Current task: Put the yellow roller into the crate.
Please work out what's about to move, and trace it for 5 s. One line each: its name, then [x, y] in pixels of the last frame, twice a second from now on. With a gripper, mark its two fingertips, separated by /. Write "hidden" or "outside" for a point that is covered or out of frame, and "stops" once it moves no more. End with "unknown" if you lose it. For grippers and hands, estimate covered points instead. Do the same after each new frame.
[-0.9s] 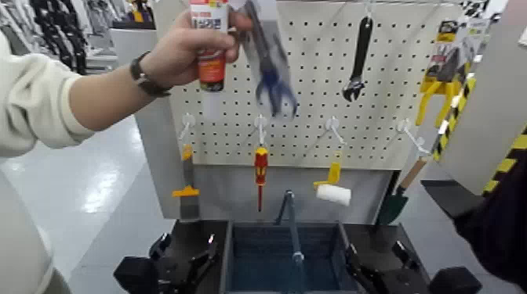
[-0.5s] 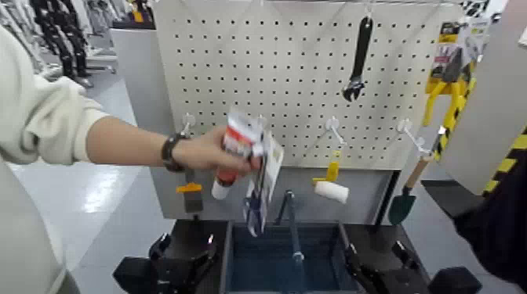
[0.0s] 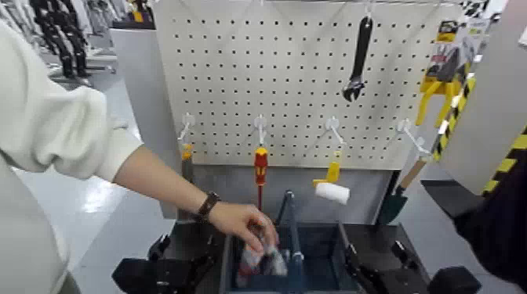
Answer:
yellow paint roller: [332, 183] [332, 183] [332, 183] [332, 183] [332, 183] [332, 183] [333, 183] [334, 185] [334, 188] [340, 197] [344, 219]
red and white sealant tube: [249, 261] [256, 269] [263, 278] [268, 284] stops
packaged blue scissors: [268, 260] [269, 265] [271, 271] [273, 275] stops
robot's right gripper: [348, 252]/[395, 247] [350, 252]/[397, 247] [355, 244]/[401, 239] [348, 207]/[387, 192] [336, 186]/[367, 166] [325, 173]/[344, 159] [323, 166]/[324, 165] [325, 168]/[326, 167] [326, 168]/[327, 167] [333, 174]/[334, 173] [340, 196]/[341, 195]

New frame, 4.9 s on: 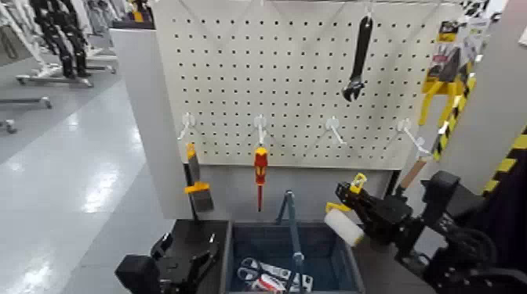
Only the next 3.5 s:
yellow paint roller: [346, 214] [335, 238] [315, 246] [308, 257] [301, 267] [298, 272] stops
robot's right gripper: [340, 190]/[341, 190] [330, 214]/[331, 213] [310, 220]/[311, 220] [306, 225]/[319, 219] [315, 229]/[344, 216] [339, 230]/[381, 224] [355, 247]/[404, 245] [355, 264]/[406, 262]

